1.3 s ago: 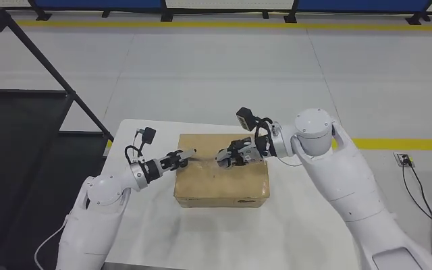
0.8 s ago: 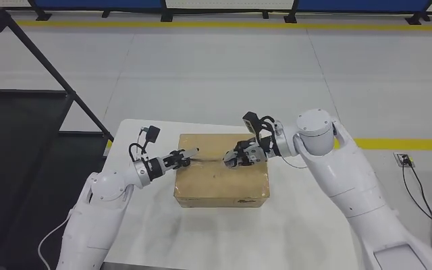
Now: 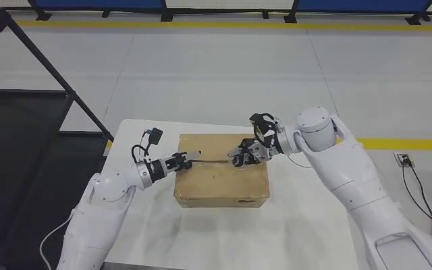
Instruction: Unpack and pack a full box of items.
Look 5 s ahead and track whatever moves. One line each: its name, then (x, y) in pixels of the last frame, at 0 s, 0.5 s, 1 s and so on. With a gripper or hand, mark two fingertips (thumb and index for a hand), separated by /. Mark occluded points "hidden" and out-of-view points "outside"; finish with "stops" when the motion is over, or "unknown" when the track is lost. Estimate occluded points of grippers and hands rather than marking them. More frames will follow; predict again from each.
robot's left gripper: (189, 159)/(200, 152) (189, 159)/(200, 151) (190, 159)/(202, 152) (190, 159)/(201, 152) (189, 159)/(199, 152) (188, 158)/(197, 151) (172, 153)/(173, 143) (160, 154)/(156, 145) (154, 158)/(148, 148) (153, 158)/(147, 148) (159, 155)/(154, 146)
robot's right gripper: (226, 153)/(233, 162) (229, 149)/(237, 160) (240, 137)/(248, 150) (236, 129)/(241, 136) (228, 150)/(229, 150) (231, 153)/(231, 153) (226, 154)/(227, 154) (212, 155)/(213, 156) (191, 155)/(192, 155) (193, 160)/(193, 160) (205, 157)/(205, 157)

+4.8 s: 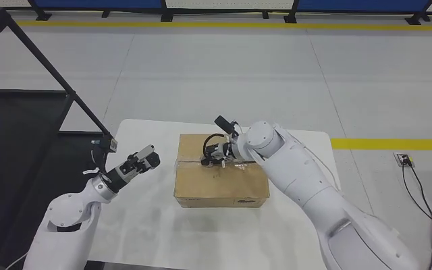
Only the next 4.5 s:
robot's left gripper: (157, 156)/(151, 146) (161, 155)/(156, 145) (161, 153)/(157, 144) (161, 153)/(156, 144) (159, 155)/(154, 146) (157, 155)/(152, 146) (146, 157)/(137, 149) (139, 162)/(128, 154) (144, 165)/(133, 157) (148, 161)/(137, 154)
robot's right gripper: (200, 157)/(200, 158) (211, 158)/(211, 158) (232, 159)/(232, 160) (246, 157)/(246, 157) (235, 155)/(236, 155) (229, 157)/(229, 157) (207, 158)/(207, 158) (184, 162)/(184, 163) (176, 158)/(176, 158) (188, 123)/(188, 123)

